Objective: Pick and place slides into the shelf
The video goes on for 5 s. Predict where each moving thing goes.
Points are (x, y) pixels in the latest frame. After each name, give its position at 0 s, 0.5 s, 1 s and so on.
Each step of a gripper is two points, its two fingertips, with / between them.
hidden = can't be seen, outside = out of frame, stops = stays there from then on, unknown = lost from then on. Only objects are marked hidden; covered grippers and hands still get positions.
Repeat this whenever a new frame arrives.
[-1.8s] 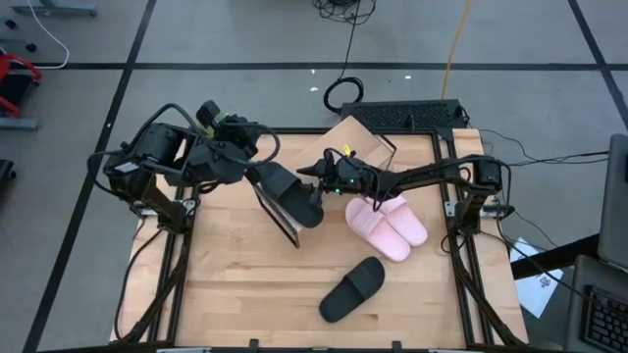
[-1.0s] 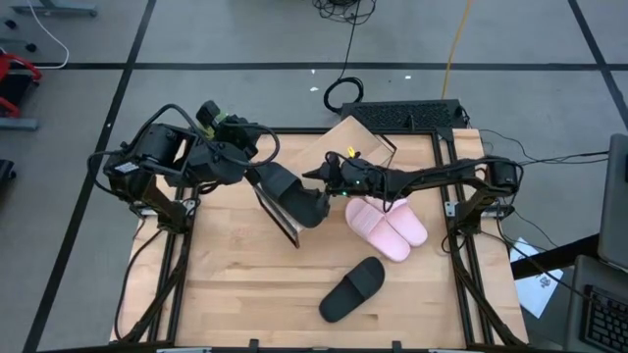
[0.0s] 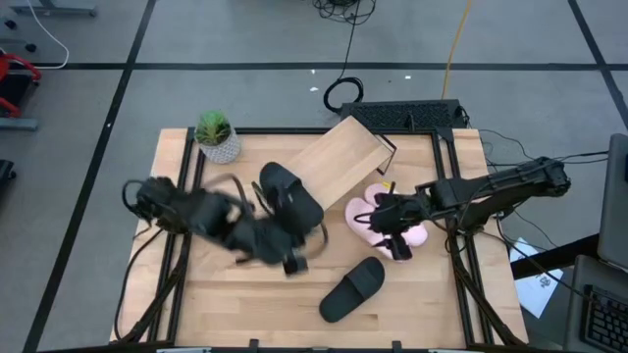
robot's left gripper: (316, 218)/(318, 226) (345, 291)/(346, 299) (347, 294)/(349, 301) (349, 293)/(348, 300) (353, 286)/(351, 292) (355, 286)/(353, 291) (357, 280)/(355, 285) (355, 285)/(354, 291) (359, 284)/(357, 290) stops
robot's right gripper: (374, 246)/(370, 231) (387, 245)/(383, 230) (392, 245)/(388, 230) (392, 245)/(388, 230) (391, 245)/(387, 230) (389, 245)/(385, 230) stops

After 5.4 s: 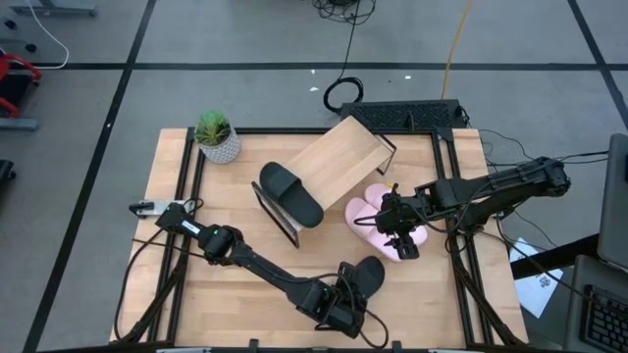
black slide sandal: (352, 288) (353, 288) (353, 288) (354, 288) (355, 286) (357, 285) (359, 283) (361, 282) (362, 283) (359, 293) (346, 258)
robot's left gripper: (357, 286)/(356, 292) (359, 282)/(357, 288) (358, 281)/(356, 287) (358, 282)/(356, 287) (358, 280)/(356, 285) (358, 283)/(356, 288) (360, 275)/(359, 280) (365, 268)/(364, 272) (367, 271)/(367, 271) (360, 277)/(360, 277) (344, 240)/(344, 240)
robot's right gripper: (384, 246)/(380, 230) (382, 246)/(378, 231) (382, 246)/(378, 231) (382, 246)/(377, 230) (381, 246)/(377, 230) (380, 246)/(376, 230) (378, 246)/(374, 231) (378, 246)/(374, 231) (378, 246)/(374, 231) (369, 229)/(367, 213) (368, 189)/(371, 170)

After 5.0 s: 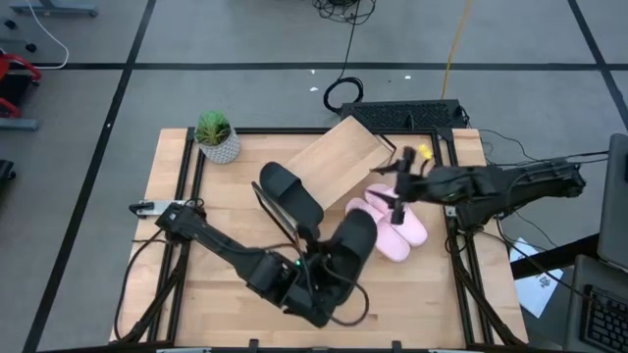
black slide sandal: (346, 258) (341, 198) (340, 165) (340, 138) (340, 137) (340, 137) (341, 136) (342, 139) (348, 140) (353, 140) (356, 139)
robot's left gripper: (344, 240)/(344, 240) (337, 179)/(337, 179) (328, 133)/(328, 133) (331, 117)/(331, 117) (336, 117)/(336, 117) (334, 117)/(334, 117) (334, 117)/(334, 117) (340, 122)/(340, 122) (344, 126)/(344, 126) (346, 128)/(346, 128) (350, 127)/(352, 133)
robot's right gripper: (368, 189)/(371, 170) (374, 179)/(379, 161) (370, 152)/(382, 137) (362, 138)/(375, 126) (359, 139)/(372, 126) (353, 137)/(366, 124) (350, 138)/(359, 125) (351, 132)/(360, 120) (356, 125)/(366, 114) (362, 119)/(362, 118) (366, 114)/(366, 114)

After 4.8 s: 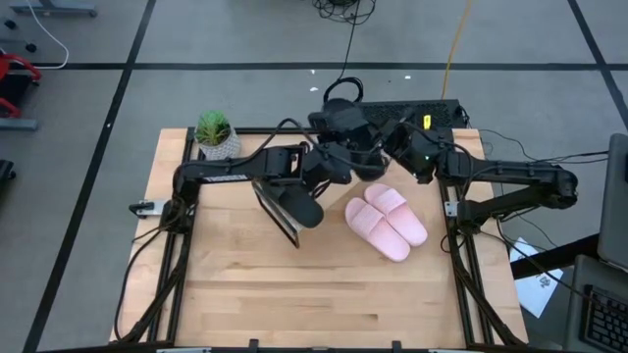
black slide sandal: (355, 139) (353, 143) (335, 157) (317, 160) (315, 163) (313, 166) (312, 171) (312, 174) (311, 177) stops
robot's left gripper: (347, 128)/(348, 131) (349, 133)/(352, 141) (264, 112)/(272, 120) (250, 126)/(259, 134) (255, 125)/(262, 134) stops
robot's right gripper: (364, 116)/(365, 116) (364, 116)/(364, 116) (334, 134)/(334, 134) (316, 135)/(316, 135) (312, 141)/(312, 141) (313, 145)/(313, 145) (312, 150)/(312, 150) (313, 155)/(313, 155) (312, 161)/(312, 161) (311, 166)/(312, 164) (310, 173)/(314, 167)

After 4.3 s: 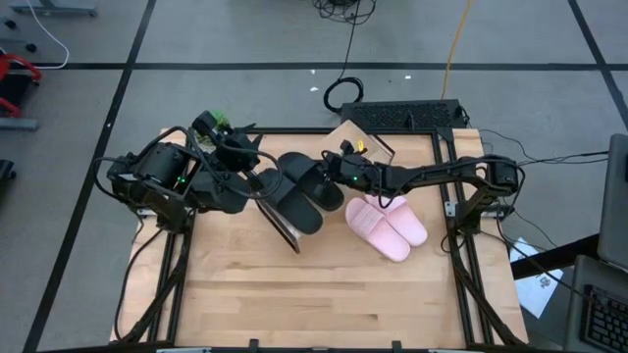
robot's right gripper: (311, 164)/(312, 164) (310, 171)/(312, 167) (312, 174)/(317, 164) (314, 174)/(318, 164) (315, 173)/(320, 164) (318, 175)/(323, 165) (330, 172)/(335, 162) (356, 200)/(357, 189) (395, 225)/(396, 215) (402, 229)/(405, 220) (410, 208)/(416, 199)

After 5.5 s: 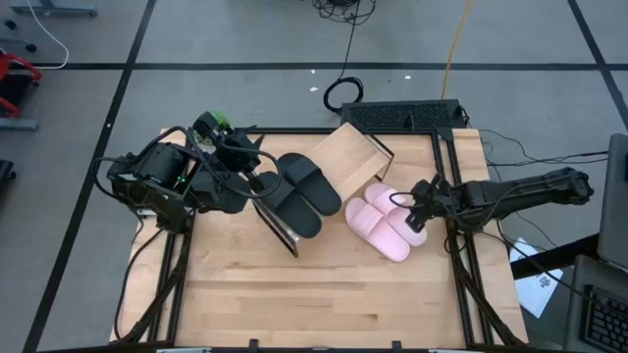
robot's right gripper: (407, 207)/(413, 200) (403, 206)/(410, 199) (401, 210)/(407, 204) (396, 225)/(401, 219) (386, 224)/(388, 216) (382, 228)/(383, 218) (376, 225)/(377, 215) (378, 220)/(379, 210) (374, 217)/(375, 206) (373, 214)/(375, 204) (370, 212)/(371, 204)

